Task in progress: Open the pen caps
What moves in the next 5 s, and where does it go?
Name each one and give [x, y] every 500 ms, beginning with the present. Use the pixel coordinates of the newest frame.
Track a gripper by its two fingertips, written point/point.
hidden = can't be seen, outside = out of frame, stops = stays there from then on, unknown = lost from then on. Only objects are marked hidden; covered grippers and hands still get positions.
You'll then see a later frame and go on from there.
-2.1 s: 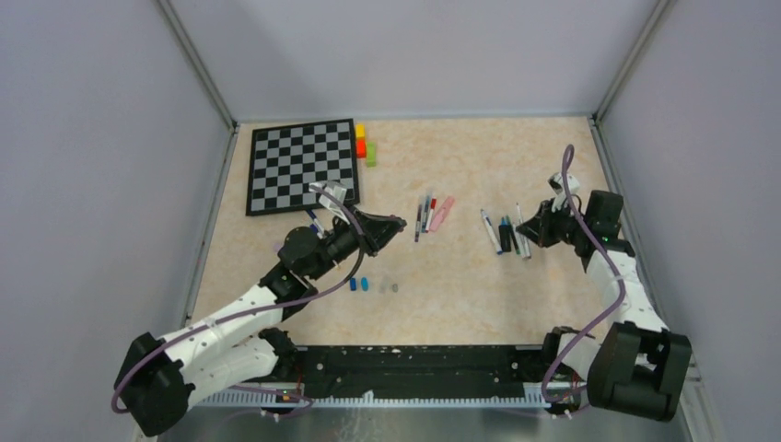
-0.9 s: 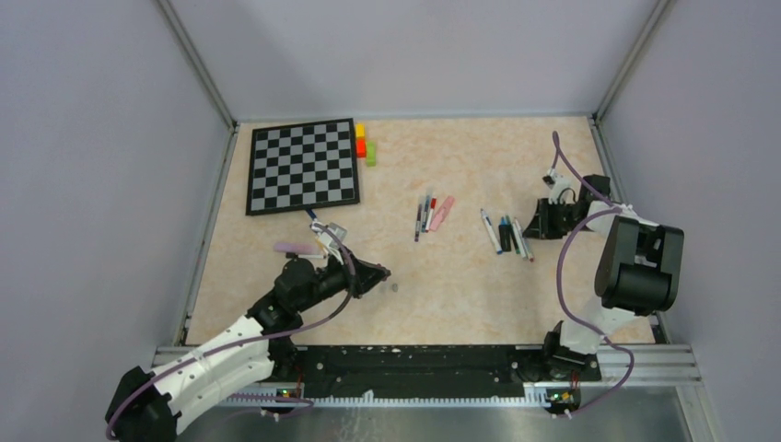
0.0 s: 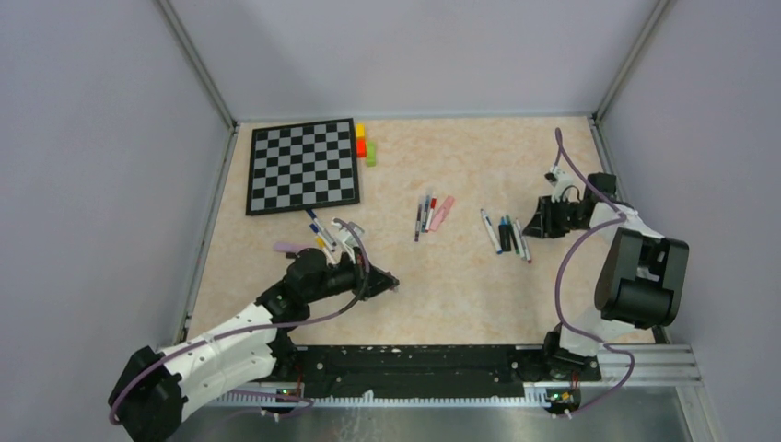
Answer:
robot's left gripper: [397, 280]/[397, 280] [409, 287]/[409, 287] [409, 281]/[410, 282] [407, 283]/[411, 284] [405, 280]/[412, 282] [396, 252]/[413, 257] [409, 210]/[422, 212] [413, 217]/[420, 218] [415, 221]/[420, 222] [415, 224]/[418, 224] [410, 222]/[410, 222]

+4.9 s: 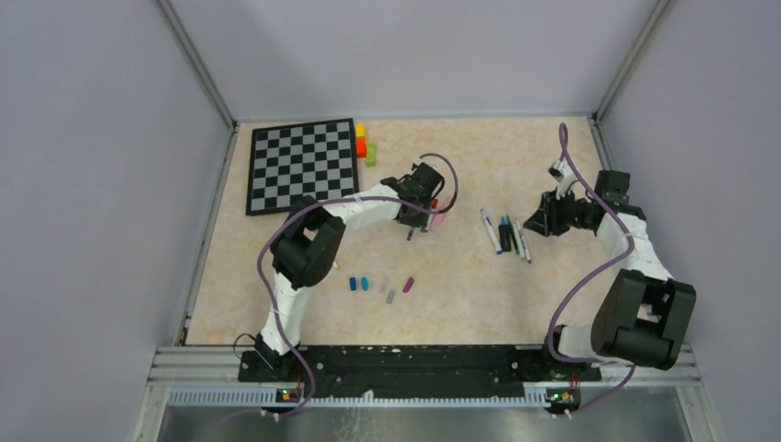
dark purple pen: [415, 220] [435, 221] [456, 222] [477, 223] [478, 224] [480, 224] [476, 236] [467, 259] [466, 263] [468, 264] [475, 260]
clear pen cap: hidden hidden hidden [480, 199] [481, 200] [481, 201] [475, 214] [462, 239] [461, 245] [464, 244] [468, 239]
robot's left gripper: [413, 223]/[413, 223] [416, 217]/[416, 217] [453, 229]/[453, 229] [477, 230]/[477, 230] [481, 226]/[481, 226] [481, 226]/[484, 227] [439, 199]/[454, 216] [451, 231]/[455, 247] [466, 246]/[466, 254] [470, 247]/[470, 247] [478, 245]/[478, 245]
robot's right gripper: [524, 224]/[530, 221] [507, 230]/[511, 225] [494, 244]/[494, 235] [480, 249]/[478, 238] [473, 247]/[473, 242] [472, 242]/[472, 242] [474, 253]/[474, 252] [465, 282]/[465, 281] [465, 284]/[465, 283] [464, 285]/[464, 284] [466, 269]/[465, 260]

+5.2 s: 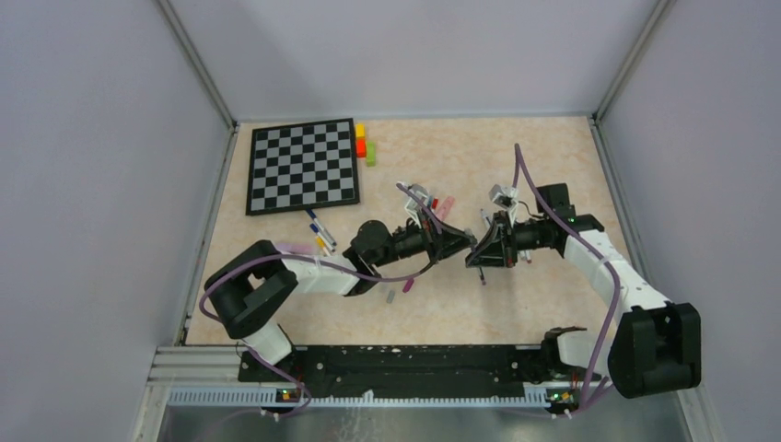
dark purple pen: [477, 259] [488, 252] [500, 243] [518, 239] [538, 236] [533, 240] [527, 244] stops
clear pen cap: [470, 237] [438, 218] [401, 196] [391, 229] [387, 272] hidden hidden hidden hidden hidden hidden
robot's left gripper: [476, 239]/[476, 239] [447, 172]/[447, 172] [406, 181]/[406, 181] [392, 247]/[392, 247] [391, 278]/[391, 278] [393, 285]/[393, 285] [396, 291]/[396, 291] [405, 293]/[405, 293] [420, 293]/[420, 293] [427, 294]/[427, 295] [422, 292]/[427, 294]
robot's right gripper: [466, 261]/[465, 260] [463, 264]/[463, 263] [483, 244]/[483, 244] [529, 226]/[530, 226] [532, 232]/[533, 232] [527, 239]/[530, 239] [525, 240]/[528, 240] [525, 241]/[529, 240] [532, 231]/[536, 230] [533, 223]/[537, 222] [531, 222]/[536, 221]

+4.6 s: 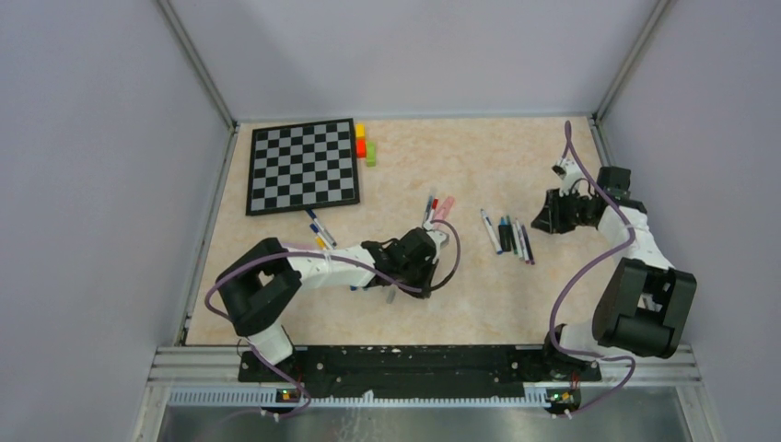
robot's left gripper: [427, 294]/[428, 295] [422, 290]/[427, 293] [424, 280]/[430, 284] [406, 240]/[431, 255] [386, 213]/[418, 228] [397, 213]/[425, 224] [409, 207]/[437, 213] [413, 213]/[426, 216] [417, 213]/[425, 215] stops

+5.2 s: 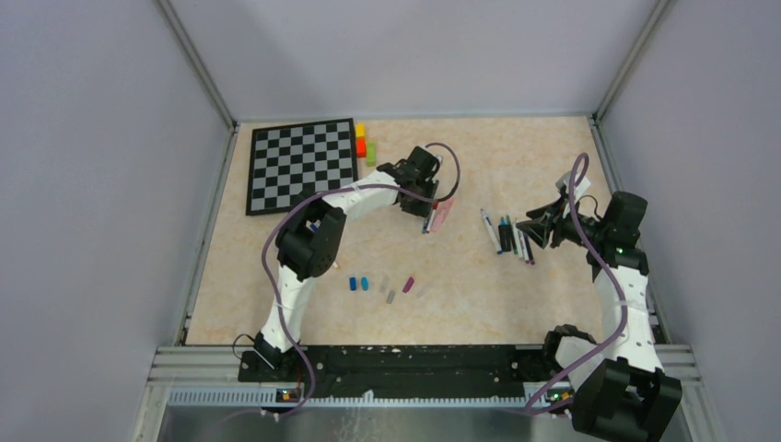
teal blue pen: [428, 212] [428, 212] [427, 212] [423, 211] [421, 210] [423, 214] [445, 231] [463, 232] [467, 238] [471, 243] [474, 250]
clear pen cap: hidden hidden hidden hidden hidden [430, 199] [449, 212] [465, 211] [468, 217] [470, 223] [472, 230]
robot's left gripper: [420, 215]/[427, 217] [420, 216]/[429, 218] [421, 218]/[428, 220] [414, 217]/[418, 218] [415, 218]/[415, 218] [420, 222]/[420, 222] [444, 240]/[444, 240] [463, 242]/[463, 242] [474, 244]/[474, 244] [474, 244]/[478, 246] [448, 229]/[460, 253]
robot's right gripper: [518, 222]/[526, 213] [518, 222]/[526, 213] [518, 222]/[526, 213] [518, 222]/[526, 213] [518, 222]/[526, 213] [514, 226]/[521, 216] [499, 234]/[505, 221] [479, 233]/[483, 225] [470, 227]/[475, 224] [468, 229]/[469, 229] [468, 252]/[468, 251]

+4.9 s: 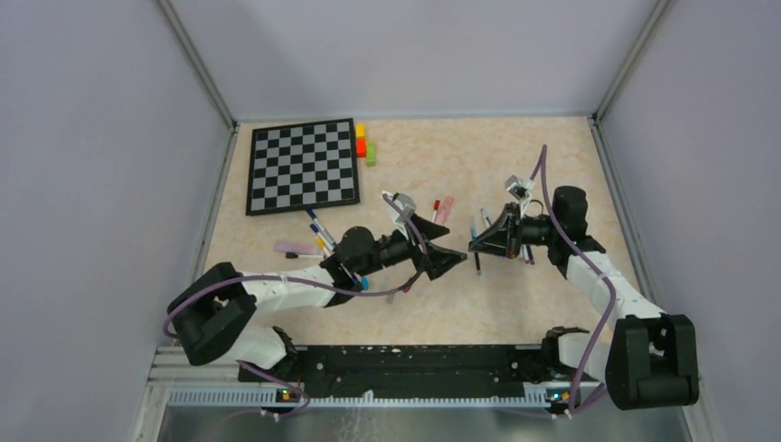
teal blue pen: [475, 248] [474, 261] [473, 265] [472, 266] [471, 277] [495, 248] [520, 238] [537, 239] [535, 243] stops
clear pen cap: [472, 227] [470, 241] [470, 247] [471, 249] [450, 161] [416, 206] [400, 240] [394, 264] [393, 276] hidden hidden
robot's left gripper: [450, 231]/[466, 254] [461, 241]/[464, 268] [477, 244]/[476, 261] [479, 250]/[479, 250] [453, 159]/[453, 159] [417, 210]/[417, 210] [398, 255]/[398, 255] [395, 272]/[395, 272] [394, 277]/[394, 277] [400, 285]/[400, 285] [429, 293]/[429, 293]
robot's right gripper: [468, 245]/[468, 245] [467, 266]/[467, 266] [466, 268]/[466, 267] [466, 269]/[466, 268] [464, 273]/[463, 272] [484, 238]/[485, 237] [536, 226]/[537, 225] [543, 233]/[544, 233] [535, 238]/[538, 238] [532, 240]/[538, 241] [538, 236]/[547, 235]

